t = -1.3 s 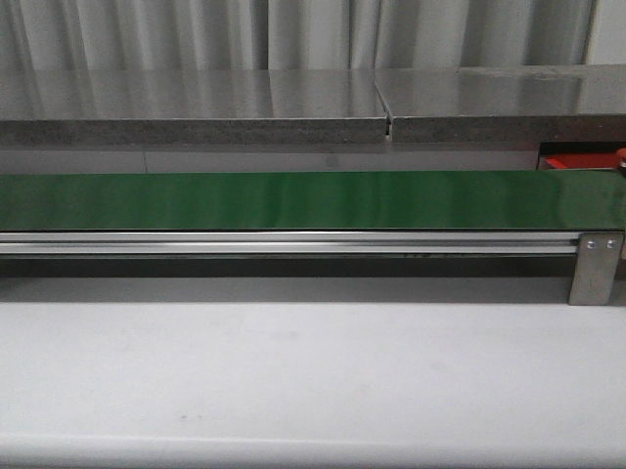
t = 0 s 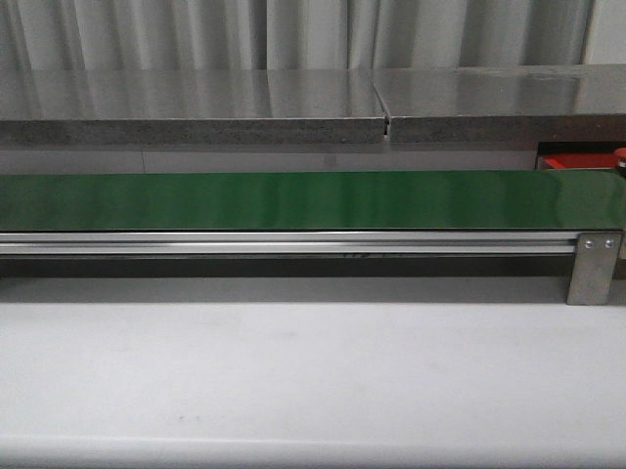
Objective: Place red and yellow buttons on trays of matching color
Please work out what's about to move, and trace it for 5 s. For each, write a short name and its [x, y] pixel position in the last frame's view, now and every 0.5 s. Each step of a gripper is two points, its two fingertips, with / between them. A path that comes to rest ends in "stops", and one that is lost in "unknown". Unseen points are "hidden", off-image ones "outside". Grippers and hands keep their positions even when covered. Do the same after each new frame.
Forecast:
red push button: hidden hidden hidden hidden hidden [5, 181] [14, 171] [28, 170] [48, 170] [67, 169] [87, 169]

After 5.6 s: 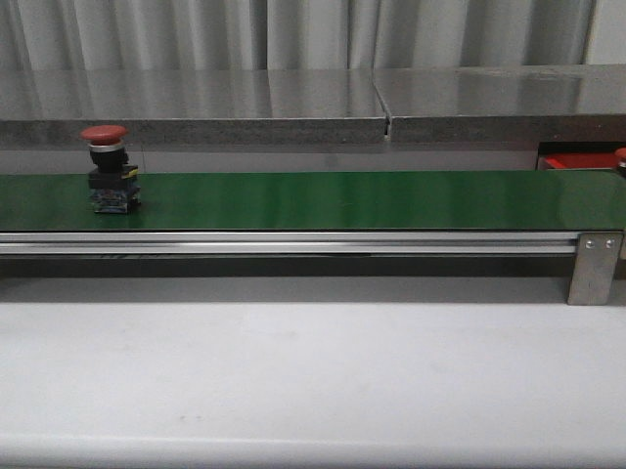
red push button: [111, 169] [133, 169] [155, 169] [175, 169] [197, 169] [219, 169] [240, 169] [260, 169] [281, 168] [302, 168] [320, 166]
yellow push button: hidden hidden hidden hidden hidden hidden [3, 193] [10, 180] [21, 177] [39, 175] [58, 175]
robot's right gripper: outside outside outside outside outside outside outside outside [449, 67]/[507, 55] [333, 92]/[382, 89] [307, 140]/[353, 133]

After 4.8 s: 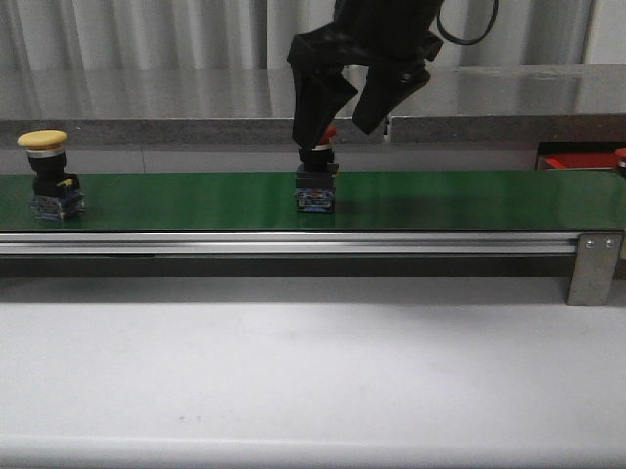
red push button: [317, 168] [327, 163] [425, 107] hidden hidden hidden hidden hidden hidden hidden hidden
yellow push button: [52, 175] [71, 175] [94, 175] [116, 175] [137, 175] [160, 175] [183, 175] [205, 175] [227, 175] [251, 175] [276, 175]
robot's right gripper: [310, 132]/[357, 125] [312, 139]/[340, 134] [381, 68]/[412, 68] outside outside outside outside outside outside outside [619, 10]/outside

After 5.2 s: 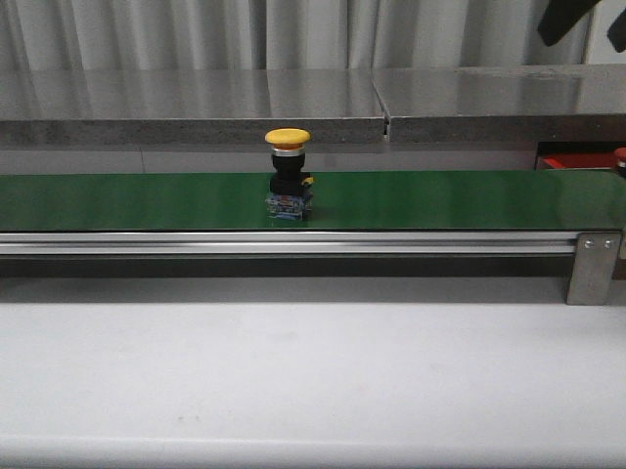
yellow push button: [290, 175] [309, 174] [329, 174] [346, 172] [367, 156] hidden hidden hidden hidden hidden hidden
robot's right gripper: [551, 28]/[607, 38] [424, 85]/[472, 89] [359, 137]/[397, 130] [334, 155]/[370, 149] [343, 133]/[371, 131] [526, 77]/[559, 79] outside outside outside outside outside

